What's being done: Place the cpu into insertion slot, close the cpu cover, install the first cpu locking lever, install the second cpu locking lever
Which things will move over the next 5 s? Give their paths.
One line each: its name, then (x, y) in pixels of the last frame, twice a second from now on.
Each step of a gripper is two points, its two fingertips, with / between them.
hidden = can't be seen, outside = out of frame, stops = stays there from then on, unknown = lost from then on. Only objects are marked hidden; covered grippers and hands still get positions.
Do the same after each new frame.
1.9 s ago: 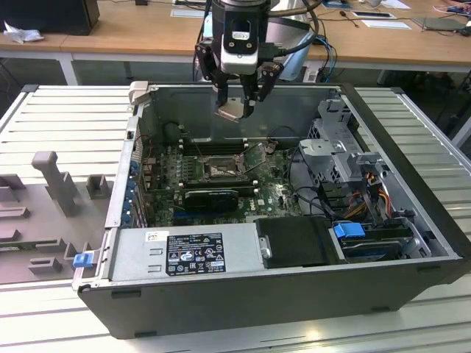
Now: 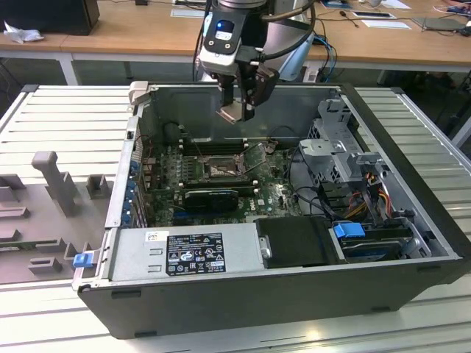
square silver CPU: (234, 112) (234, 113) (235, 113) (235, 114) (236, 115) (236, 116) (237, 117) (237, 117) (238, 118) (238, 121) (238, 124)
gripper: (246, 120)/(229, 107) (246, 121)/(230, 108) (246, 122)/(231, 108) (245, 123)/(233, 109) (245, 123)/(234, 109) (244, 125)/(235, 110) (244, 125)/(236, 110) (243, 126)/(237, 111) (242, 127)/(239, 112) (242, 130)/(239, 115) (241, 134)/(238, 119)

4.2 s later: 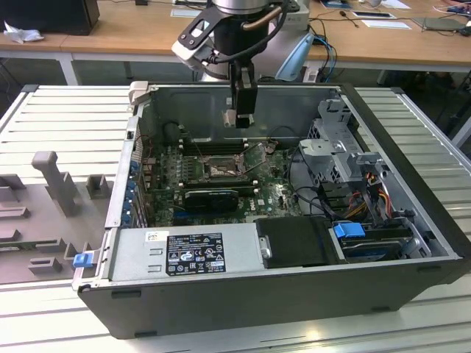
square silver CPU: (238, 118) (238, 122) (238, 125) (237, 128) (237, 129) (237, 134) (236, 139) (233, 143) (230, 147) (227, 151) (225, 154)
gripper: (242, 128)/(239, 113) (242, 131)/(239, 116) (241, 135)/(238, 120) (241, 137)/(238, 121) (241, 139)/(238, 123) (240, 144)/(237, 128) (239, 149)/(236, 133) (235, 153)/(232, 138) (233, 157)/(230, 141) (230, 161)/(227, 146) (228, 164)/(225, 149)

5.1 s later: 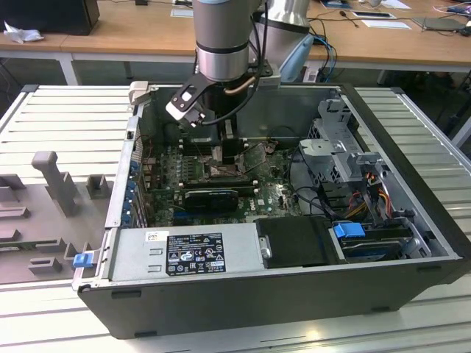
square silver CPU: (225, 154) (224, 158) (223, 161) (223, 163) stops
gripper: (228, 164)/(225, 149) (226, 168)/(223, 153) (225, 171)/(223, 156) (225, 173)/(223, 158) (225, 174)/(223, 159) (224, 175)/(223, 160) (224, 176)/(223, 161) (224, 176)/(223, 162) (224, 177)/(223, 160) (224, 177)/(223, 158) (224, 169)/(223, 162)

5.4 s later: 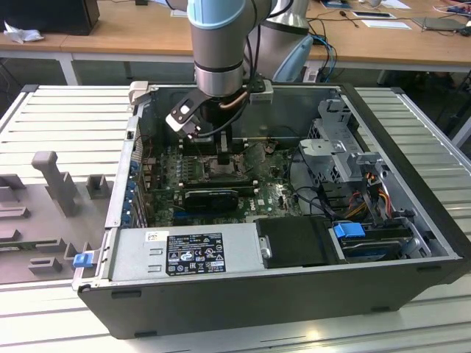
gripper: (224, 165)/(224, 163) (224, 162)/(224, 162) (226, 160)/(226, 160) (230, 160)/(230, 160) (230, 159)/(230, 158) (230, 157)/(230, 157) stops

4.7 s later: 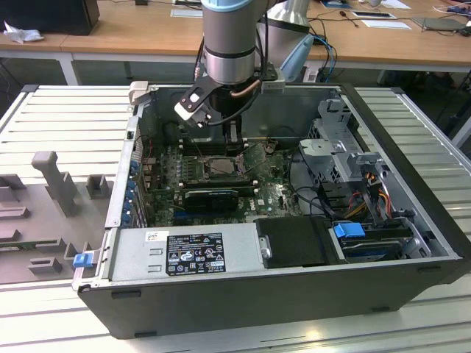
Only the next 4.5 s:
gripper: (232, 156)/(232, 156) (232, 154)/(232, 154) (232, 151)/(232, 151) (233, 148)/(233, 148) (243, 147)/(243, 147) (255, 147)/(255, 147) (266, 147)/(266, 147) (270, 150)/(270, 150) (274, 152)/(274, 151) (270, 153)/(270, 153)

